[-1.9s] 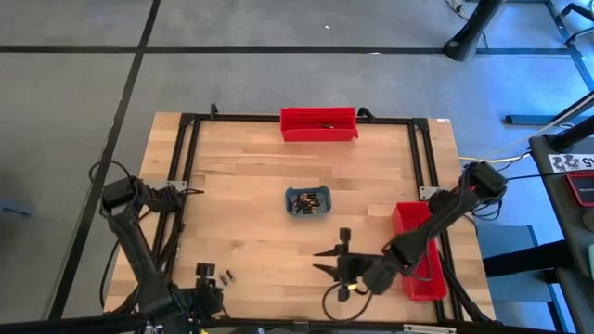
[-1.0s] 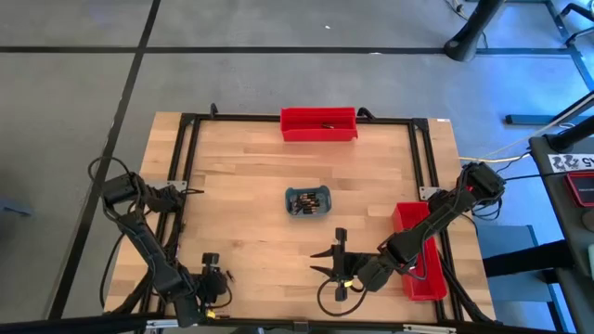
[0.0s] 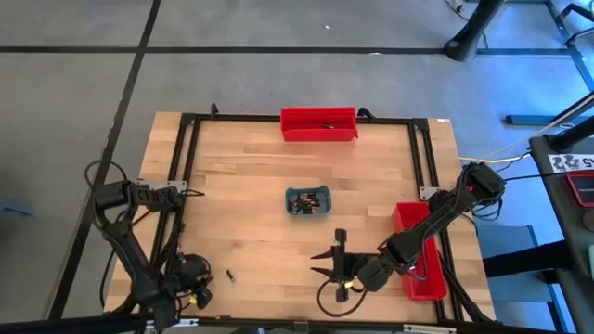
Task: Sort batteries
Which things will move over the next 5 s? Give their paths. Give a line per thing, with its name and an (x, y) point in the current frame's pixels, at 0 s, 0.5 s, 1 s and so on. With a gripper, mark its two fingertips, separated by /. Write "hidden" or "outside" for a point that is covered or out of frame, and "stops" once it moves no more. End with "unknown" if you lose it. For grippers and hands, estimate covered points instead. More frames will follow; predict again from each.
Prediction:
black and copper battery: (230, 276) hidden hidden hidden (263, 251) (336, 209) (408, 167) stops
robot's left gripper: (208, 272)/(212, 277) (222, 275)/(222, 280) (239, 268)/(237, 280) (244, 271)/(244, 273) (265, 249)/(265, 249) (267, 254)/(268, 254) (281, 274)/(281, 274) (235, 320)/(235, 321) outside (219, 321)/(219, 321) (221, 313)/(221, 313)
robot's right gripper: (310, 268)/(311, 259) (311, 269)/(311, 260) (311, 269)/(311, 260) (310, 269)/(310, 260) (296, 281)/(293, 266) (321, 265)/(322, 251) (327, 271)/(327, 257) (326, 269)/(326, 254) (322, 261)/(322, 247) (323, 266)/(322, 252) (323, 266)/(322, 252)

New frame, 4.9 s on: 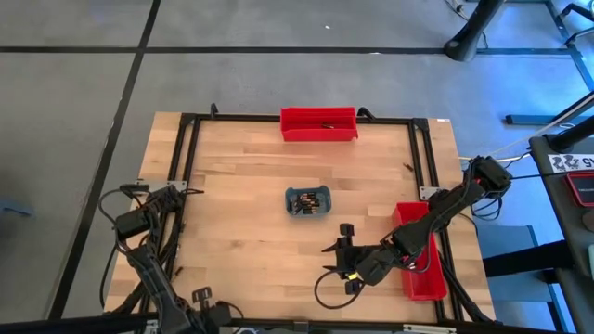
black and copper battery: hidden hidden hidden (247, 258) hidden hidden hidden hidden (264, 231) (275, 252) (276, 265)
robot's left gripper: (220, 318)/(220, 318) (228, 296)/(228, 296) (247, 315)/(247, 315) (249, 271)/(249, 271) (231, 209)/(240, 217) (230, 204)/(238, 210) (229, 206)/(233, 209) (241, 211)/(242, 212) (264, 228)/(264, 230) (283, 254)/(283, 256) (280, 264)/(279, 266)
robot's right gripper: (323, 266)/(322, 252) (323, 266)/(322, 252) (323, 266)/(322, 252) (323, 267)/(322, 253) (323, 267)/(322, 253) (323, 267)/(323, 253) (323, 267)/(323, 253) (325, 273)/(323, 259) (299, 272)/(298, 258) (267, 266)/(268, 251) (270, 282)/(269, 265)

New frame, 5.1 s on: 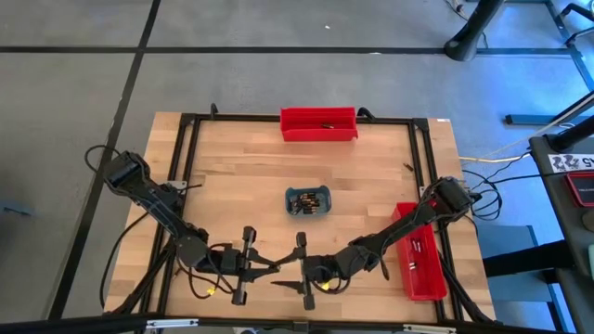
black and copper battery: (277, 268) (273, 269) (277, 264) hidden hidden hidden hidden (303, 199) stops
robot's left gripper: (280, 264)/(280, 266) (280, 264)/(279, 266) (282, 257)/(281, 267) (258, 233)/(262, 246) (248, 242)/(252, 255) (248, 241)/(252, 254) (248, 241)/(252, 254) (265, 206)/(272, 214) (272, 176)/(279, 184) (263, 174)/(270, 181) (260, 175)/(267, 182)
robot's right gripper: (271, 284)/(270, 268) (268, 277)/(268, 270) (271, 266)/(271, 264) (303, 238)/(304, 237) (317, 214)/(318, 213) (316, 206)/(316, 205) (316, 209)/(318, 202) (343, 185)/(346, 177) (395, 164)/(400, 158) (401, 171)/(410, 162) (404, 166)/(409, 159)

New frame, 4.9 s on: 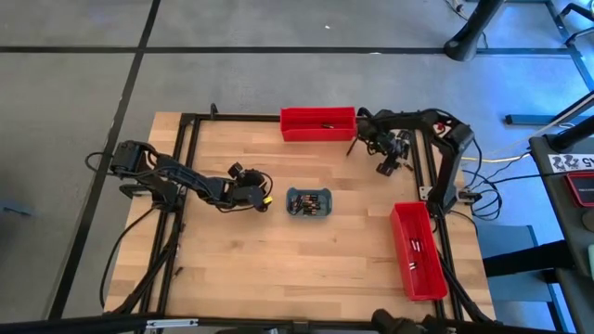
black and copper battery: (408, 167) (408, 168) (409, 170) (409, 173) (394, 180) hidden hidden hidden hidden hidden hidden
robot's right gripper: (401, 168)/(406, 160) (402, 168)/(406, 163) (407, 171)/(410, 166) (404, 175)/(405, 173) (395, 183)/(396, 182) (347, 182)/(348, 180) (335, 176)/(338, 167) (336, 179)/(338, 170) (335, 167)/(336, 159) (338, 181)/(341, 175) (341, 174)/(341, 172)

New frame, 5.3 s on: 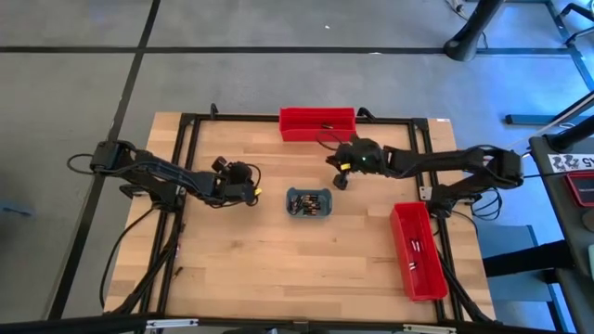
black and copper battery: (178, 271) (178, 271) (178, 271) (178, 271) (178, 271) hidden hidden hidden hidden hidden (260, 275)
robot's left gripper: (245, 165)/(252, 172) (244, 164)/(252, 171) (245, 166)/(252, 173) (250, 177)/(255, 187) (234, 216)/(238, 227) (195, 264)/(202, 273) (176, 269)/(184, 277) (176, 276)/(179, 281) (190, 278)/(191, 279) (256, 260)/(256, 260) (269, 271)/(268, 277)
robot's right gripper: (329, 161)/(329, 160) (304, 202)/(304, 201) (304, 205)/(304, 201) (309, 185)/(311, 178) (292, 204)/(292, 197) (298, 244)/(297, 236) (304, 253)/(304, 245) (304, 254)/(304, 245) (306, 260)/(305, 251) (305, 266)/(303, 258) (305, 287)/(302, 278)

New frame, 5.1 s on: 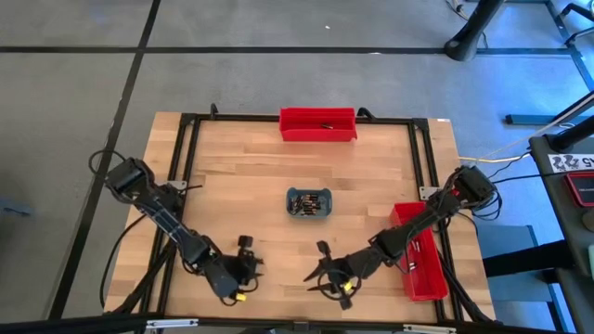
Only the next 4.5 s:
black and copper battery: (260, 275) (262, 277) (264, 280) (265, 283) (269, 285) (273, 277) hidden hidden hidden (305, 201)
robot's left gripper: (265, 266)/(263, 275) (251, 254)/(252, 266) (254, 259)/(254, 262) (262, 282)/(262, 284) (266, 283)/(266, 286) (271, 276)/(271, 278) (271, 273)/(271, 279) (270, 267)/(270, 277) (269, 268)/(270, 278) (271, 244)/(274, 251)
robot's right gripper: (306, 289)/(303, 280) (306, 288)/(303, 279) (298, 289)/(296, 280) (281, 285)/(278, 272) (275, 288)/(272, 272) (271, 284)/(269, 270) (274, 274)/(274, 272) (304, 210)/(305, 208) (307, 205)/(310, 201) (319, 199)/(323, 190)

